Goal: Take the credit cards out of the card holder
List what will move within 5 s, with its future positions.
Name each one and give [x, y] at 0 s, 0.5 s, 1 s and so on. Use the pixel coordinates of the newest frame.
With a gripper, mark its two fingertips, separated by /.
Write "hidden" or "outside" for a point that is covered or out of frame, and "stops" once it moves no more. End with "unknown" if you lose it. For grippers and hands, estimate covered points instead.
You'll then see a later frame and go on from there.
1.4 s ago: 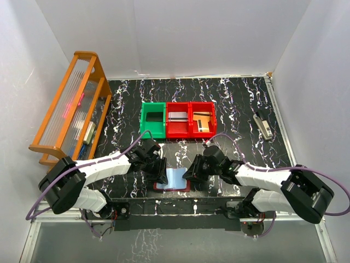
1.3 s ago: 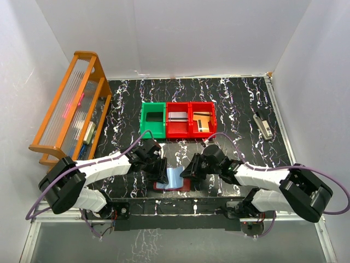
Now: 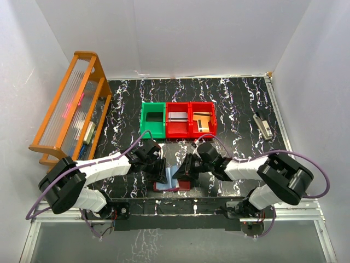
robot's left gripper: [165, 182]/[167, 182] [165, 182]/[167, 182] [165, 182]/[167, 182] [165, 183]/[166, 183] [161, 180]/[168, 180] [160, 180]/[171, 179] [162, 180]/[170, 179] [169, 181]/[171, 181] [175, 180]/[175, 180] [172, 179]/[172, 179] [150, 167]/[168, 169]
robot's right gripper: [173, 177]/[174, 177] [175, 173]/[177, 175] [172, 172]/[172, 172] [171, 178]/[171, 178] [182, 178]/[182, 178] [186, 181]/[186, 181] [186, 182]/[186, 182] [185, 182]/[185, 182] [184, 182]/[184, 182] [184, 180]/[184, 180] [190, 161]/[199, 165]

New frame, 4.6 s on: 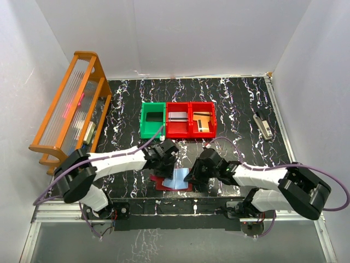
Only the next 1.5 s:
robot's left gripper: [167, 177]/[172, 177] [145, 164]/[164, 166] [125, 147]/[145, 144] [101, 133]/[121, 126]
robot's right gripper: [185, 179]/[186, 180] [194, 154]/[204, 157] [192, 137]/[208, 135] [232, 109]/[252, 114]

